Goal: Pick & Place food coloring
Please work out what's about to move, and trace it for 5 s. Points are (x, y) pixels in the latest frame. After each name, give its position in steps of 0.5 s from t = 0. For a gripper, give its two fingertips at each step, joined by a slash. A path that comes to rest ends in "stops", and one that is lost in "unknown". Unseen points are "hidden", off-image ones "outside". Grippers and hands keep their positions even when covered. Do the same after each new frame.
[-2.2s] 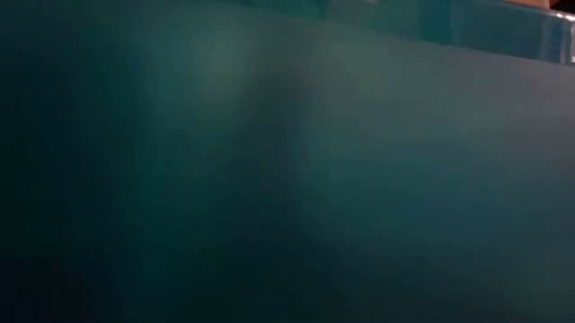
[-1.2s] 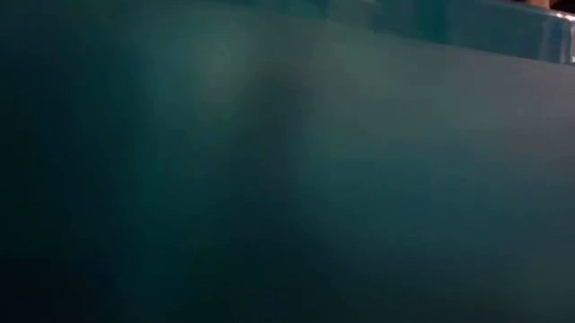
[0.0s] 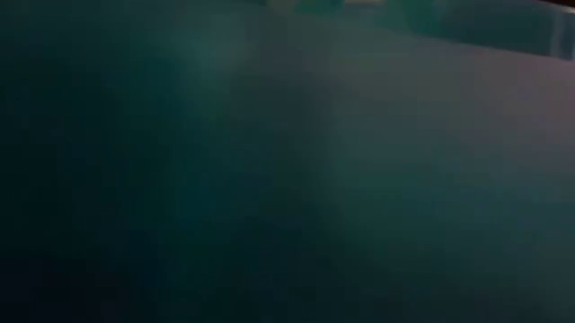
teal plastic container: (301, 169) (314, 167) (314, 167) (314, 167) (314, 167) (323, 167) (335, 167) (346, 167) (473, 192) (503, 196) (508, 196)
purple-capped food coloring bottle: hidden hidden hidden hidden hidden hidden hidden hidden (436, 151) (456, 152) (481, 154)
yellow-capped food coloring bottle: hidden hidden hidden hidden hidden hidden hidden hidden (411, 158) (427, 159) (447, 161)
red-capped food coloring bottle: hidden hidden hidden hidden hidden hidden hidden hidden (481, 155) (491, 158) (504, 161)
black-capped food coloring bottle: hidden hidden hidden hidden hidden hidden hidden hidden (395, 161) (410, 163) (428, 165)

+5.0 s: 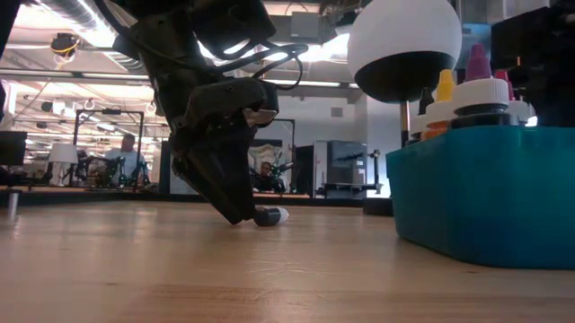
dark food coloring bottle: (271, 216) (275, 217) (277, 217) (273, 217) (273, 217) (273, 217) (270, 217) (271, 191) (277, 149) hidden hidden
left gripper: (234, 223)/(251, 219) (248, 215)/(267, 209) (265, 188)/(284, 180) (284, 154)/(305, 142) (275, 163)/(302, 159) (263, 191)/(293, 190) (255, 217)/(284, 218) (258, 199)/(282, 200) (265, 158)/(284, 157) outside outside
right gripper: (539, 170)/(561, 170) (534, 148)/(562, 148) (511, 101)/(546, 104) (493, 72)/(530, 79) (492, 72)/(529, 78) (491, 71)/(528, 76) (490, 68)/(527, 73) (487, 60)/(521, 63) (482, 49)/(512, 49) outside outside

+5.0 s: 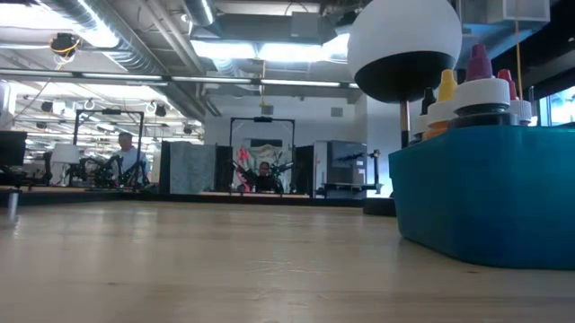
left gripper: outside outside outside outside (324, 68)/(343, 53) (326, 72)/(346, 57) (311, 67)/(329, 50) (296, 62)/(312, 44) (272, 61)/(277, 34) (229, 76)/(224, 50) (188, 89)/(179, 68)

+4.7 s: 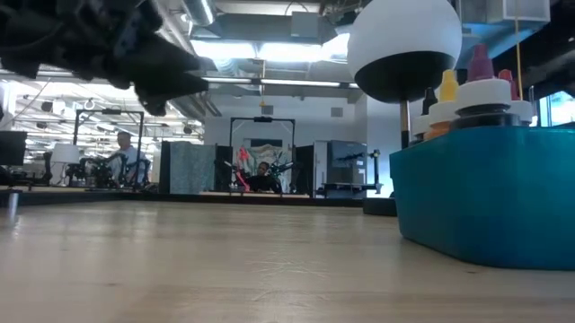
left gripper: (208, 86)/(201, 64) (180, 90)/(171, 70) (174, 89)/(168, 73) (171, 83)/(165, 67) (167, 76)/(161, 60) (164, 71)/(158, 55) stops

